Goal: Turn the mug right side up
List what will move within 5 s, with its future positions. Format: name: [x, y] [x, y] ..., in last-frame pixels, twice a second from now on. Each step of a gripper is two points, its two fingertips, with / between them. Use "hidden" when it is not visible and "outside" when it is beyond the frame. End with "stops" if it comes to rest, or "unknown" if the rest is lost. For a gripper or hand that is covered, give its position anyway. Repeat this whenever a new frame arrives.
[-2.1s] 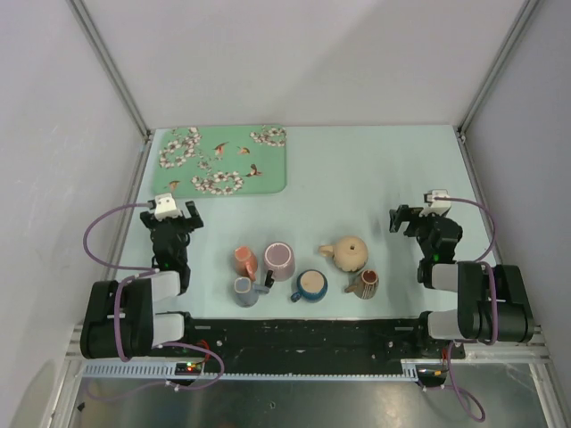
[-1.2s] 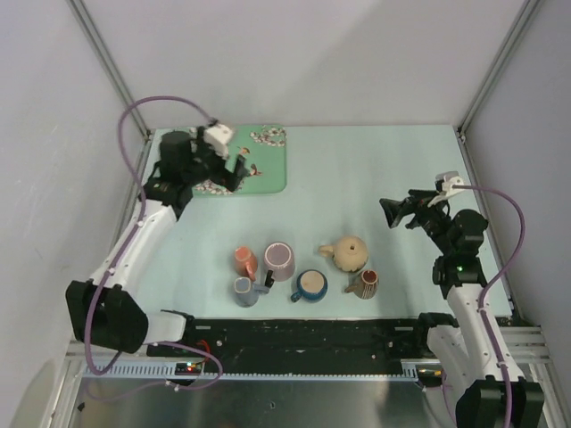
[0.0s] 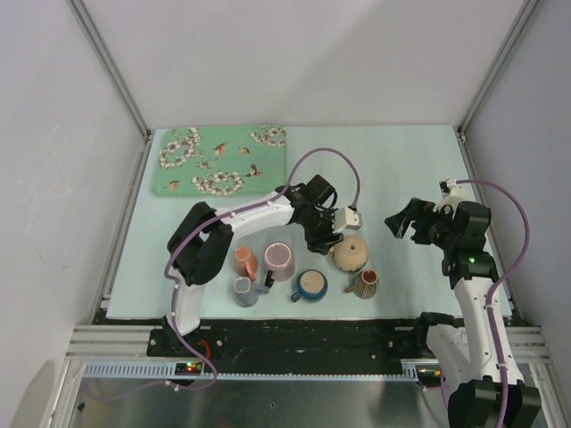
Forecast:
tan round mug: [348, 253] [346, 232] [329, 193] [329, 177] [339, 170] [351, 173] [349, 184] [343, 207] [322, 206] [316, 198] [304, 194]
robot's left gripper: [326, 241]/[327, 254] [331, 246]/[331, 246] [314, 206]/[314, 206] [315, 189]/[315, 188] [320, 184]/[321, 184] [332, 187]/[332, 186] [324, 185]/[330, 178] [288, 152]/[309, 157] [294, 164]/[314, 185] [297, 181]/[300, 201] [294, 196]/[294, 199]
robot's right gripper: [387, 219]/[412, 223] [386, 223]/[410, 227] [363, 224]/[382, 228] [349, 218]/[376, 198] [346, 189]/[373, 169] [350, 170]/[374, 157] [356, 174]/[358, 173] [356, 212]/[359, 212] [334, 217]/[338, 217] [325, 207]/[328, 208] [322, 206]/[326, 207]

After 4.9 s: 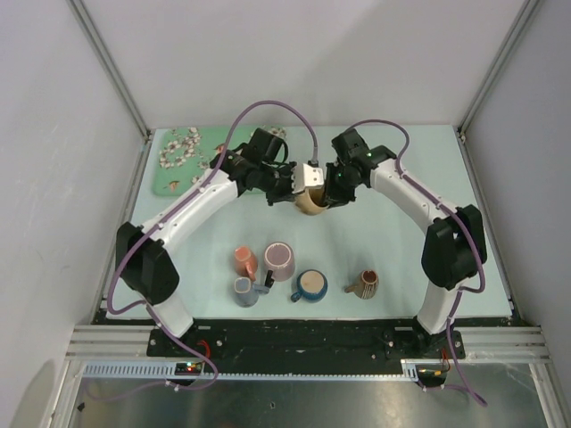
tan round mug: [311, 198] [285, 182] [190, 149] [177, 142] [173, 145] [171, 146] hidden [171, 146] stops
mauve mug with black handle: [278, 262] [278, 262] [278, 262] [278, 262] [278, 262] [278, 262] [278, 262] [278, 262] [278, 262] [295, 245] [310, 230]
robot's left gripper: [295, 196]/[295, 199] [270, 183]/[272, 186] [175, 149]/[178, 150] [170, 148]/[172, 149] [163, 157]/[178, 162] [148, 150]/[174, 159] [229, 183]/[247, 203] [214, 199]/[239, 214] [181, 196]/[211, 202] stops
robot's right gripper: [322, 206]/[325, 206] [308, 190]/[335, 196] [315, 186]/[342, 193] [313, 189]/[340, 194] [314, 189]/[342, 192] [315, 203]/[343, 202] [346, 220]/[376, 223] [295, 265]/[325, 254] [264, 274]/[294, 262] [296, 237]/[324, 227] [293, 268]/[293, 235]

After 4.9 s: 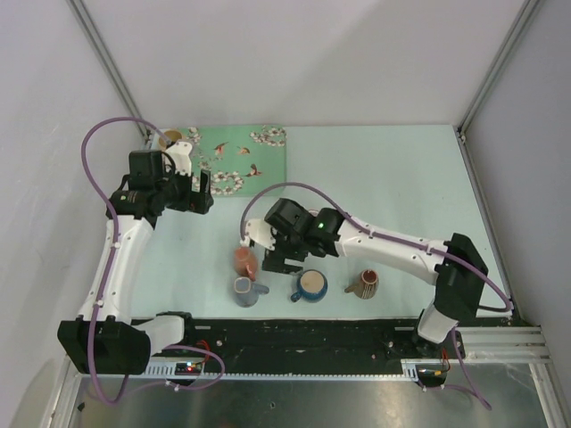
mauve mug with black handle: [310, 230] hidden hidden hidden [310, 216] [292, 196] [276, 178] [268, 170] [194, 166] [177, 173] [180, 175]
robot's left gripper: [182, 195]/[211, 201] [182, 194]/[211, 201] [182, 194]/[212, 201] [183, 196]/[213, 202] [202, 188]/[227, 197] [243, 168]/[256, 187] [260, 169]/[270, 187] [272, 180]/[273, 181] [187, 167]/[188, 167] [185, 175]/[186, 175] [185, 178]/[200, 185]
robot's right gripper: [288, 266]/[292, 234] [319, 263]/[300, 238] [313, 250]/[295, 230] [307, 244]/[304, 241] [292, 223]/[291, 220] [283, 178]/[285, 175] [274, 155]/[277, 152] [275, 158]/[298, 141] [294, 175]/[322, 167] [305, 202]/[333, 194] [296, 223]/[322, 209]

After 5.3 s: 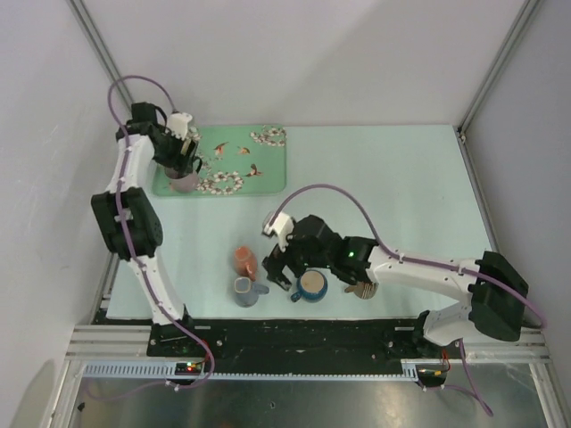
grey-blue mug: [247, 291] [247, 291] [246, 291] [247, 269] [270, 158] [274, 136] [266, 136] [244, 144] [217, 166] [208, 174] [206, 175]
robot's left gripper: [172, 162]/[193, 171] [173, 171]/[197, 184] [173, 178]/[197, 189] [182, 177]/[204, 185] [217, 138]/[231, 143] [251, 142]/[260, 138] [260, 137]/[263, 135] [253, 147]/[253, 147] [229, 169]/[229, 169] [214, 179]/[220, 183] [205, 161]/[222, 172]
robot's right gripper: [268, 277]/[284, 249] [266, 307]/[269, 278] [255, 297]/[256, 285] [255, 287]/[256, 285] [275, 167]/[278, 166] [272, 153]/[274, 152] [261, 152]/[263, 151] [251, 178]/[272, 179] [274, 202]/[301, 198] [265, 229]/[290, 215] [246, 280]/[267, 256]

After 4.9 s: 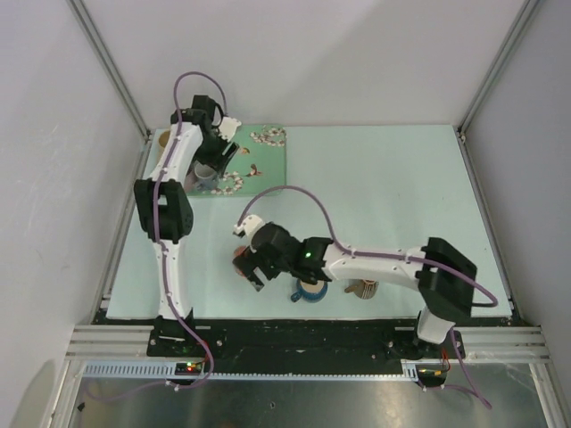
salmon orange mug: [245, 262] [246, 258] [255, 234] [282, 158] [271, 141] [258, 129] [238, 150] [230, 169] [234, 174] stops
robot's left gripper: [206, 164]/[222, 175] [199, 154]/[219, 166] [200, 164]/[220, 175] [217, 127]/[238, 139] [251, 132]/[258, 143] [259, 139]/[260, 140] [241, 159]/[243, 160] [238, 170]/[239, 171] [239, 177]/[245, 182] [228, 151]/[245, 166] [222, 152]/[241, 169]
robot's right gripper: [249, 277]/[270, 253] [251, 273]/[266, 257] [259, 258]/[260, 256] [282, 174]/[285, 173] [261, 152]/[262, 151] [246, 153]/[247, 152] [269, 214]/[291, 211] [282, 232]/[307, 226] [286, 248]/[313, 237] [293, 320]/[289, 287] [301, 313]/[289, 287]

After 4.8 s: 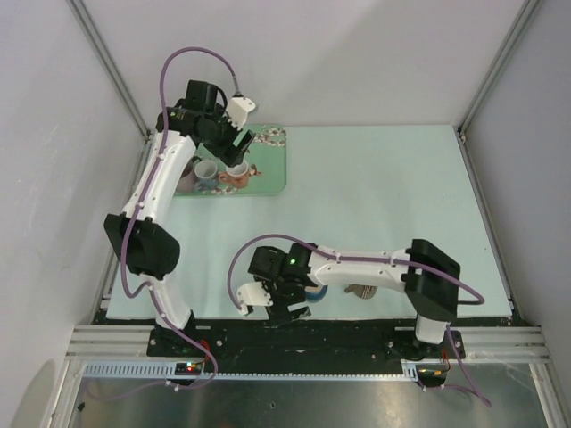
dark blue mug: [310, 285] [310, 285] [311, 271] [309, 197] [293, 167] [288, 159] [268, 155] [268, 164] [267, 171] stops
robot's left gripper: [222, 144]/[241, 161] [223, 157]/[241, 174] [221, 155]/[240, 172] [228, 140]/[245, 158] [275, 155]/[280, 179] [293, 173]/[293, 174] [279, 162]/[280, 163] [279, 172]/[280, 173] [275, 179]/[279, 181] [262, 167]/[278, 177] [251, 155]/[269, 171]
robot's right gripper: [296, 316]/[285, 286] [300, 303]/[292, 288] [294, 292]/[293, 289] [302, 177]/[305, 175] [301, 141]/[303, 140] [294, 140]/[296, 138] [314, 160]/[339, 164] [336, 193]/[366, 192] [315, 247]/[331, 221] [335, 307]/[332, 276] [351, 294]/[348, 281]

